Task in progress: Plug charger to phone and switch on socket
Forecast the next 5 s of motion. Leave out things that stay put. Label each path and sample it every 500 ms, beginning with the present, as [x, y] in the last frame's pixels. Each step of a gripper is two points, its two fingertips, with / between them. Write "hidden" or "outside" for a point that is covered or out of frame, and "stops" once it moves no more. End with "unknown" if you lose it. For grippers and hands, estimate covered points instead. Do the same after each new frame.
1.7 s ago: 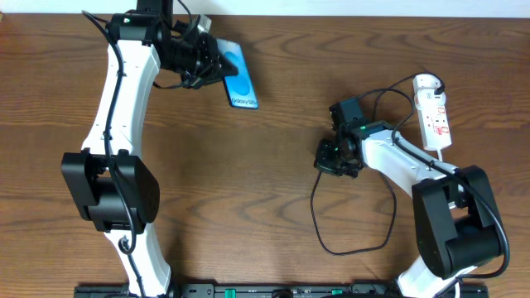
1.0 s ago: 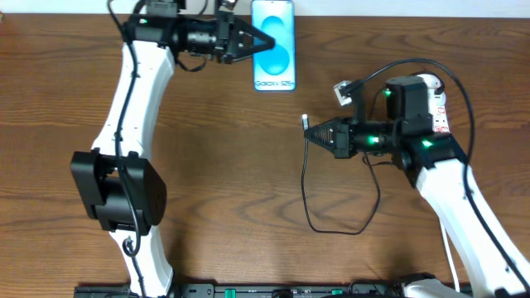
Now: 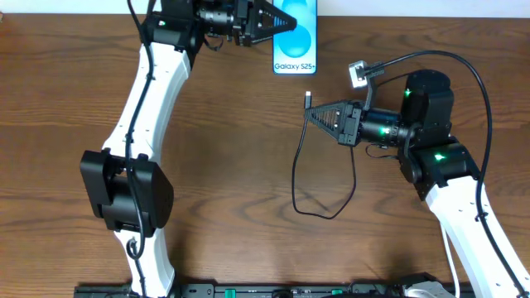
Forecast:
robot's right gripper: [306, 112]/[306, 112] [303, 109]/[303, 109] [300, 106]/[300, 106] [300, 103]/[300, 103] [300, 99]/[300, 99] [294, 103]/[294, 103] [293, 103]/[293, 103] [297, 101]/[297, 101] stops

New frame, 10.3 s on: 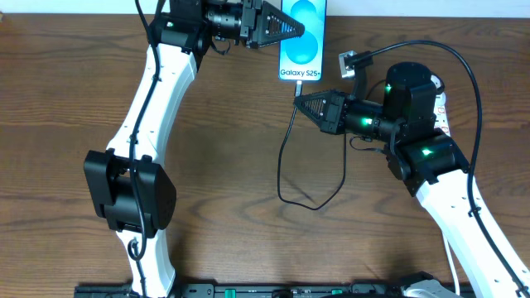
blue-screen smartphone: [303, 32] [303, 32] [301, 31] [288, 54] [277, 86] [277, 118] [281, 127] [278, 131] stops
black charger cable: [342, 142] [342, 142] [343, 142] [342, 148] [345, 158] [352, 167] [355, 169] stops
robot's left gripper: [302, 29]/[302, 29] [302, 29]/[302, 29] [301, 28]/[301, 28] [299, 31]/[299, 31] [274, 82]/[275, 82] [279, 117]/[280, 117] [281, 125]/[282, 125] [279, 129]/[281, 129] [272, 135]/[281, 132] [257, 132]/[278, 129] [209, 110]/[237, 104]
robot's right gripper: [297, 101]/[297, 101] [297, 100]/[297, 100] [299, 96]/[301, 96] [292, 98]/[315, 101] [312, 118]/[344, 125] [326, 127]/[363, 136] [328, 130]/[366, 139] [328, 130]/[366, 139] [328, 131]/[366, 140] [329, 134]/[367, 143] [329, 138]/[368, 145]

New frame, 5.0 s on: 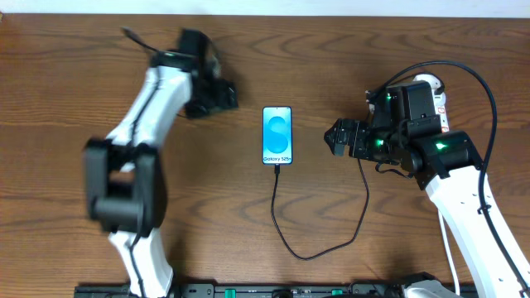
robot's left gripper: [209, 110]/[237, 104] [159, 78]/[201, 70] stops
robot's right gripper: [329, 138]/[368, 145] [357, 117]/[400, 127] [441, 81]/[484, 102] [462, 98]/[500, 122] [454, 109]/[486, 134] [450, 110]/[480, 135] [449, 109]/[478, 135] [447, 107]/[475, 133] [445, 108]/[473, 135] [438, 117]/[466, 144] [462, 98]/[499, 129]

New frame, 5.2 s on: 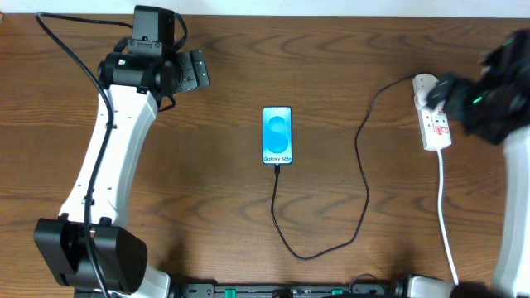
robot's left gripper: [155, 78]/[198, 70] [155, 78]/[198, 70] [156, 78]/[198, 70] [155, 78]/[198, 70] [155, 78]/[198, 70] [156, 78]/[198, 70] [156, 78]/[198, 70] [156, 78]/[198, 70] [156, 78]/[198, 70] [155, 78]/[198, 70] [156, 101]/[198, 94]
robot's right gripper: [426, 103]/[471, 126] [392, 156]/[440, 167] [392, 161]/[439, 171] [394, 163]/[442, 173] [384, 161]/[429, 161] [382, 165]/[427, 164] [380, 169]/[425, 168] stops

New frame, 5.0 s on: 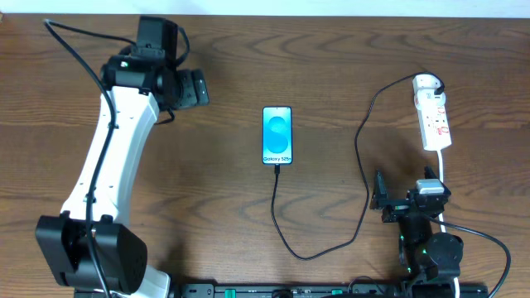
robot's left gripper: [156, 101]/[198, 94] [158, 124]/[199, 119] [156, 140]/[198, 139] [154, 168]/[196, 169] [153, 170]/[195, 172] [153, 168]/[196, 172] [155, 166]/[198, 172] [147, 168]/[191, 171] stops

